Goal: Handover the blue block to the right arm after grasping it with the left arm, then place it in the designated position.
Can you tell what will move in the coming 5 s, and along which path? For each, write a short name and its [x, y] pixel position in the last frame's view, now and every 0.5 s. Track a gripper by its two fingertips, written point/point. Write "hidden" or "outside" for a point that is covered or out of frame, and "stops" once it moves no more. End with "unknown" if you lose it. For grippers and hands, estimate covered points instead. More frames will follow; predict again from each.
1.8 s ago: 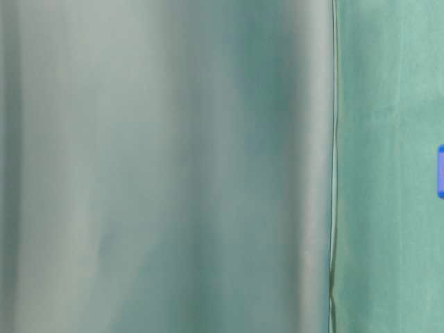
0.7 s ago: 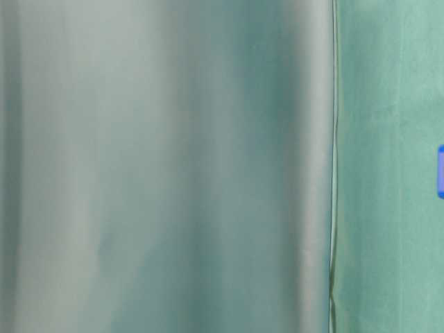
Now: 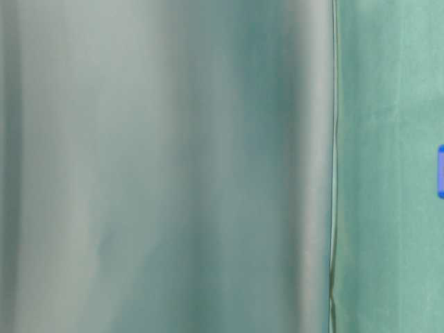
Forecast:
left gripper: outside outside [82, 316]/[92, 314] [90, 282]/[103, 281] [104, 227]/[121, 228] [122, 173]/[142, 176] [189, 201]/[191, 194] [186, 201]/[189, 194] [183, 202]/[188, 194] [187, 200]/[191, 193] [230, 189]/[230, 185]

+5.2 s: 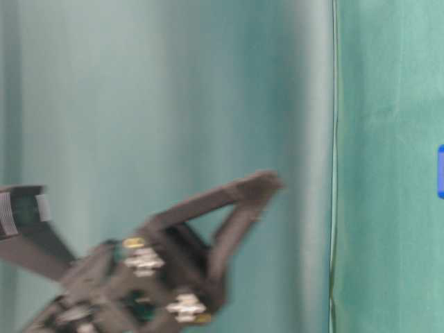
blue block: [441, 171] [441, 171] [441, 171] [441, 171] [441, 171] [399, 179] [263, 180] [162, 187] [156, 189] stops
left gripper: [280, 180]/[276, 177] [432, 171]/[386, 171] [443, 176]/[443, 167] [443, 174]/[443, 166] [443, 173]/[443, 166] [413, 174]/[412, 170] [283, 169]/[277, 165] [179, 178]/[173, 172] [173, 180]/[167, 173] stops

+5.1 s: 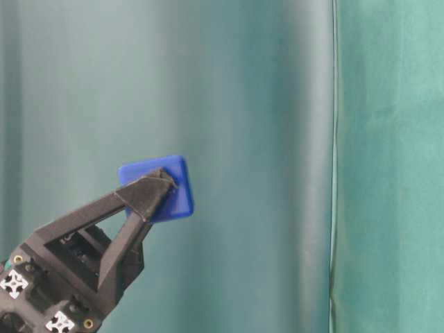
blue block: [156, 189] [153, 189] [98, 197] [61, 218] stops
left gripper: [173, 180]/[167, 173] [170, 180]/[165, 174] [107, 185]/[113, 189] [64, 209]/[81, 206] stops

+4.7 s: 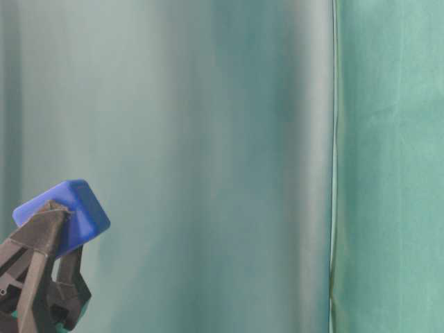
blue block: [62, 219] [62, 219] [62, 219] [61, 220] [61, 221] [60, 221] [58, 221] [57, 216] [57, 188] [56, 160] [56, 140]
left gripper: [64, 209]/[81, 206] [64, 209]/[81, 206] [63, 209]/[81, 207] [63, 210]/[81, 207] [62, 210]/[80, 208] [62, 210]/[80, 208] [62, 210]/[79, 209] [62, 213]/[79, 211] [59, 230]/[82, 221] [57, 247]/[84, 231] [56, 258]/[85, 237]
right gripper: outside outside outside outside [88, 213]/[1, 232] [91, 221]/[8, 238] [93, 229]/[16, 245] [94, 228]/[20, 243] [93, 200]/[20, 216] [93, 172]/[21, 189] [86, 153]/[26, 167]

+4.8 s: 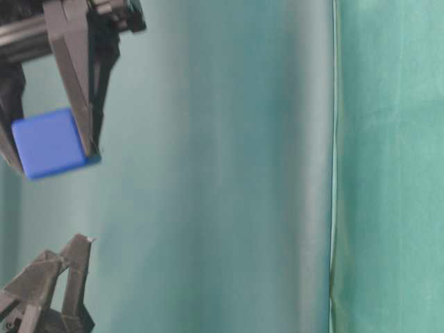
blue block: [55, 143] [57, 134] [58, 126] [60, 117] [62, 117] [64, 116] [65, 116] [67, 115] [104, 98] [142, 78] [150, 78]
right gripper: [92, 155]/[21, 172] [76, 149]/[33, 159] [60, 142]/[44, 146] [43, 135]/[55, 133] [45, 135]/[57, 133] [47, 135]/[59, 132] [49, 134]/[60, 132] [51, 134]/[63, 131] [95, 119]/[104, 117] [139, 102]/[142, 101] [146, 103]/[150, 102]

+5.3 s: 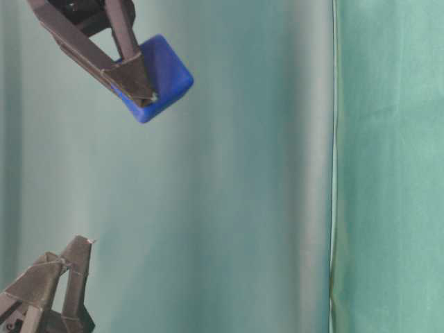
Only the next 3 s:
blue block: [152, 78] [246, 119] [340, 159] [434, 199] [435, 200] [438, 191] [441, 164]
right gripper: [148, 103]/[152, 102] [247, 141]/[249, 142] [345, 179]/[346, 182] [443, 216]/[443, 222] [443, 217]/[443, 222] [443, 220]/[443, 221] [410, 215]/[395, 213]

